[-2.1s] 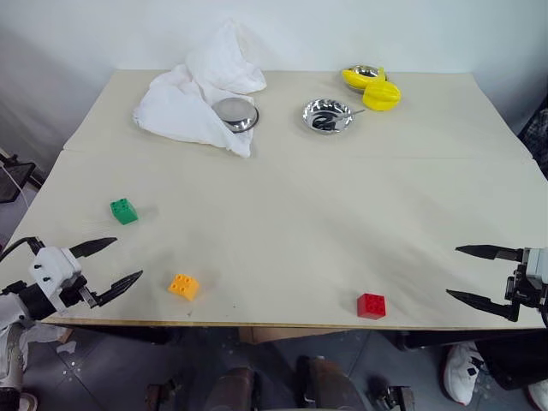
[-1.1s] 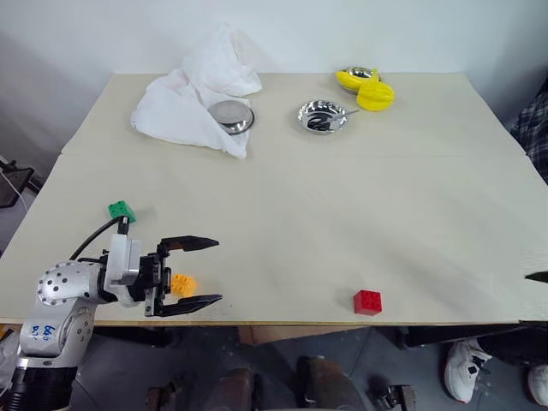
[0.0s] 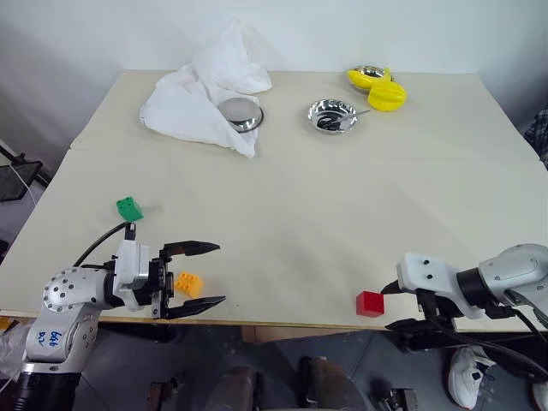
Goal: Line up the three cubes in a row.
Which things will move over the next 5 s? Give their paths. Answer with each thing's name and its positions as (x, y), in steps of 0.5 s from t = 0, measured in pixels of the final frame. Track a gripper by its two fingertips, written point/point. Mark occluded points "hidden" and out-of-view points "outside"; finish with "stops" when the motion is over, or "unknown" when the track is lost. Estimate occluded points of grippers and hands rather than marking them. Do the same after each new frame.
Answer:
red toy block: (371, 305) (370, 303) (372, 285) (382, 240) (383, 230) (383, 230) (384, 231) (390, 234) stops
green toy block: (129, 209) (131, 208) (130, 208) (124, 210) (121, 212) (118, 212) (121, 212) (130, 209) (131, 208) (137, 204) (141, 203)
left gripper: (220, 247)/(226, 297) (220, 245)/(228, 295) (221, 242)/(228, 291) (222, 239)/(229, 288) (222, 238)/(229, 286) (205, 237)/(216, 282) (126, 249)/(152, 281) (93, 289)/(125, 313) (98, 235)/(135, 242) (106, 207)/(146, 202) (118, 205)/(157, 201)
right gripper: (380, 292)/(385, 327) (375, 286)/(377, 316) (372, 273)/(374, 294) (382, 229)/(384, 247) (381, 219)/(384, 239) (378, 216)/(383, 249) (404, 220)/(407, 260) (412, 237)/(415, 283) (404, 231)/(407, 276) (393, 232)/(396, 279) (386, 235)/(391, 282)

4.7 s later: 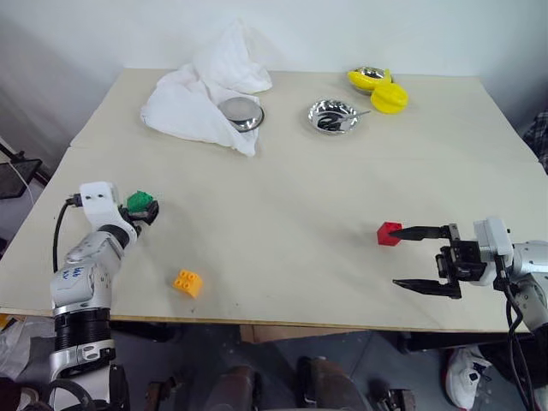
green toy block: (140, 202) (142, 204) (143, 204) (144, 204) (144, 204) (142, 204) (139, 204) (125, 207) (131, 204) (129, 205) (133, 195)
left gripper: (117, 204)/(157, 200) (118, 205)/(157, 202) (105, 204)/(144, 201) (88, 198)/(128, 195) (76, 208)/(117, 206) (83, 193)/(124, 194) (84, 192)/(124, 192) (75, 213)/(115, 213) (91, 219)/(132, 217) (107, 208)/(146, 207) (121, 197)/(147, 195)
right gripper: (388, 233)/(392, 281) (385, 237)/(390, 283) (384, 241)/(389, 286) (382, 243)/(386, 289) (378, 244)/(383, 290) (376, 245)/(381, 289) (375, 241)/(379, 286) (374, 242)/(378, 288) (377, 245)/(380, 291) stops

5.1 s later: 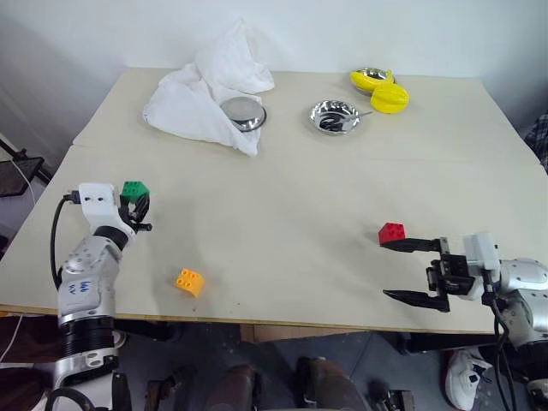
green toy block: (134, 192) (273, 199) (341, 226) (333, 229) (331, 229) (330, 227) (325, 226) stops
left gripper: (123, 195)/(147, 193) (271, 190)/(278, 210) (337, 215)/(343, 236) (330, 220)/(335, 240) (325, 218)/(332, 246) (322, 207)/(327, 239) (337, 189)/(332, 228) (230, 230)/(240, 264) (93, 286)/(123, 311) (111, 304)/(141, 327) (156, 285)/(186, 307)
right gripper: (380, 245)/(383, 291) (452, 244)/(444, 291) (478, 257)/(457, 297) (462, 253)/(443, 296) (453, 253)/(435, 296) (440, 249)/(424, 292) (431, 241)/(419, 284) (405, 235)/(402, 280) (374, 229)/(381, 276) (366, 238)/(377, 290) (362, 254)/(375, 305)

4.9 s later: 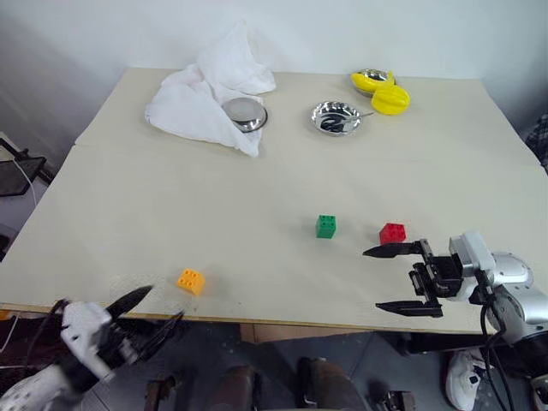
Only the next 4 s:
orange toy block: (191, 282) (185, 280) (195, 248) (238, 220) (267, 218) (271, 218) (271, 216) (270, 214) (265, 215)
left gripper: (153, 286)/(183, 312) (168, 282)/(195, 290) (187, 244)/(208, 256) (234, 213)/(246, 232) (264, 211)/(273, 230) (271, 208)/(277, 230) (265, 202)/(271, 227) (240, 207)/(246, 234) (192, 227)/(201, 257)
right gripper: (362, 253)/(375, 305) (362, 256)/(375, 308) (375, 251)/(383, 302) (397, 254)/(397, 307) (435, 262)/(423, 311) (448, 265)/(430, 312) (434, 261)/(418, 308) (424, 254)/(411, 300) (417, 250)/(407, 294)

